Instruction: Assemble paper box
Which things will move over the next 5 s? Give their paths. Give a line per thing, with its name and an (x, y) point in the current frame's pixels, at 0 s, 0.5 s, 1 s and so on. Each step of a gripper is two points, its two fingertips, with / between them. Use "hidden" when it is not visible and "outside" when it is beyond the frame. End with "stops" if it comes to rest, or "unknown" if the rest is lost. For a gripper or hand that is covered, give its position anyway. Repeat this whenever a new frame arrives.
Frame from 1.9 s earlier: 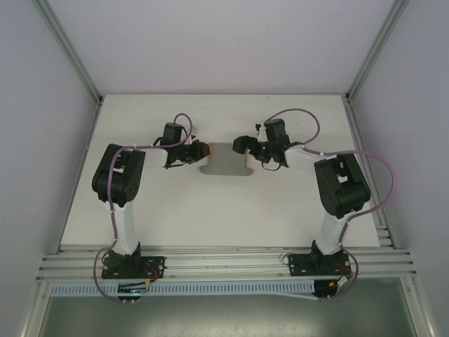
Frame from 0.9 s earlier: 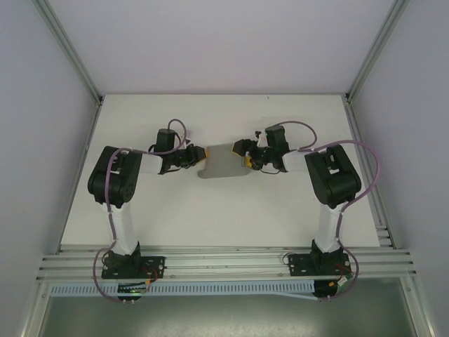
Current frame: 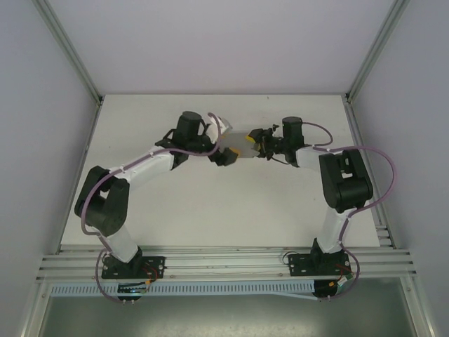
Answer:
grey paper box: (237, 145) (237, 143) (235, 145) (234, 146) (234, 145) (235, 155) (233, 169) (232, 171) (232, 171) (232, 168) (232, 166)
robot's left gripper: (226, 133)/(239, 150) (222, 127)/(233, 149) (227, 135)/(232, 160) (219, 135)/(223, 155) (221, 139)/(223, 152) (225, 146)/(226, 157) (226, 165)/(226, 175) (226, 166)/(226, 176) (226, 166)/(226, 175) (225, 161)/(226, 170) (225, 159)/(227, 169)
robot's right gripper: (246, 136)/(248, 144) (249, 134)/(249, 144) (244, 136)/(244, 146) (239, 142)/(239, 152) (239, 138)/(240, 152) (270, 121)/(281, 140) (264, 153)/(279, 146) (249, 162)/(257, 153) (252, 160)/(253, 159) (249, 153)/(249, 153) (251, 153)/(251, 153)

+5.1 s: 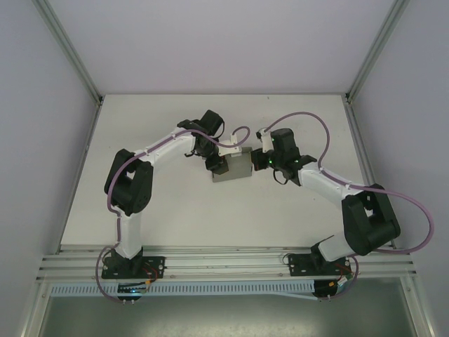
robot's left gripper: (225, 159)/(228, 168) (227, 156)/(230, 167) (227, 144)/(234, 165) (208, 145)/(217, 156) (206, 149)/(213, 157) (210, 154)/(210, 154) (214, 157)/(214, 157) (215, 156)/(215, 156) (215, 157)/(215, 157) stops
robot's right gripper: (251, 153)/(251, 153) (253, 160)/(253, 160) (256, 159)/(256, 159) (253, 162)/(253, 162) (252, 161)/(252, 161) (252, 161)/(252, 161) (253, 164)/(253, 164) (253, 164)/(253, 164) (254, 165)/(254, 165) stops

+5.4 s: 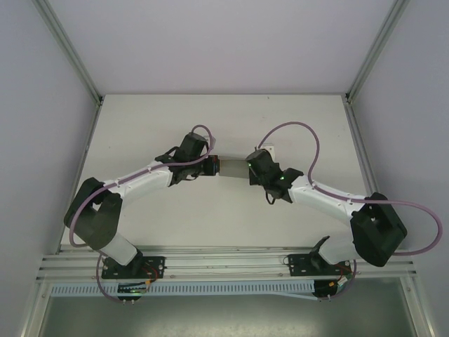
robot's left gripper: (219, 166)/(219, 166) (220, 164)/(220, 164) (223, 161)/(223, 161) (223, 161)/(228, 162) (217, 158)/(233, 161) (212, 153)/(224, 151) (216, 156)/(224, 154) (223, 155)/(223, 155) (223, 157)/(223, 157) (219, 153)/(226, 150) (196, 140)/(218, 137)
robot's right gripper: (257, 167)/(258, 167) (243, 165)/(266, 160) (259, 149)/(280, 150) (260, 154)/(276, 157) (259, 152)/(271, 155) (259, 151)/(270, 154) (258, 152)/(269, 154) (259, 150)/(262, 151) (261, 150)/(262, 151) (258, 149)/(264, 150) (242, 142)/(262, 134)

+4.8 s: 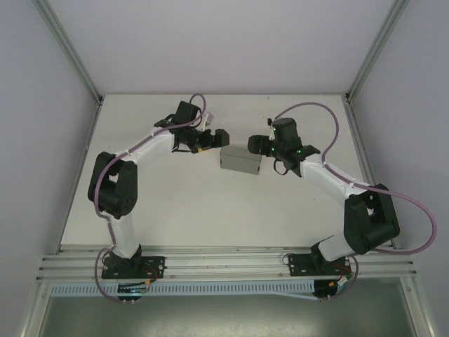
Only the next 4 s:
grey paper box: (241, 159) (241, 159) (241, 157) (240, 156) (234, 154) (230, 158) (229, 162) stops
robot's left gripper: (210, 146)/(229, 141) (173, 133)/(198, 130) (161, 150)/(186, 146) (159, 154)/(184, 150) (156, 153)/(181, 149) (155, 155)/(180, 151) (156, 155)/(181, 150) (139, 147)/(164, 142) (122, 153)/(147, 149)
robot's right gripper: (251, 140)/(268, 140) (236, 154)/(247, 135) (239, 164)/(245, 144) (240, 161)/(241, 151) (235, 157)/(234, 146) (231, 164)/(229, 146) (229, 180)/(227, 157) (267, 129)/(290, 117) (300, 147)/(324, 149)

